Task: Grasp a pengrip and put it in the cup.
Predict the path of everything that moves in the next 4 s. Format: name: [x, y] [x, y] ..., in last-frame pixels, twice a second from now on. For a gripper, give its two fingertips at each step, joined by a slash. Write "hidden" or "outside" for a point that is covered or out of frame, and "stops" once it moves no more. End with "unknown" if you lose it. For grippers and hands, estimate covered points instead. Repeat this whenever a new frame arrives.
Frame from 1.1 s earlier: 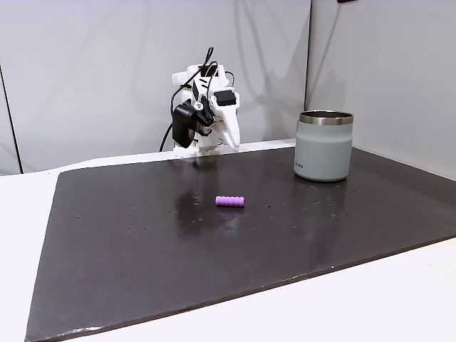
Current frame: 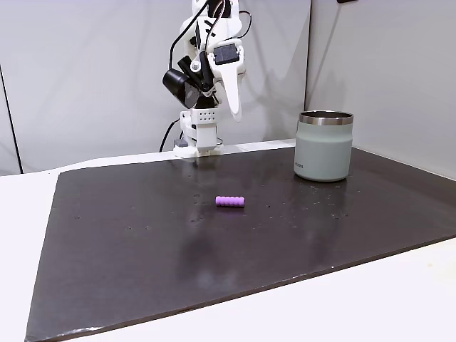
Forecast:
purple pen grip: [230, 202] [230, 202] [230, 202] [230, 202] [231, 199] [233, 141] [267, 123] [300, 105] [334, 87]
white robot gripper: [237, 120]/[234, 116] [230, 147]/[233, 143] [228, 179]/[234, 173] [229, 207]/[234, 197] [231, 204]/[233, 199] [233, 145]/[234, 140] [269, 125]/[266, 122] [305, 106]/[299, 104] [341, 87]/[331, 86]

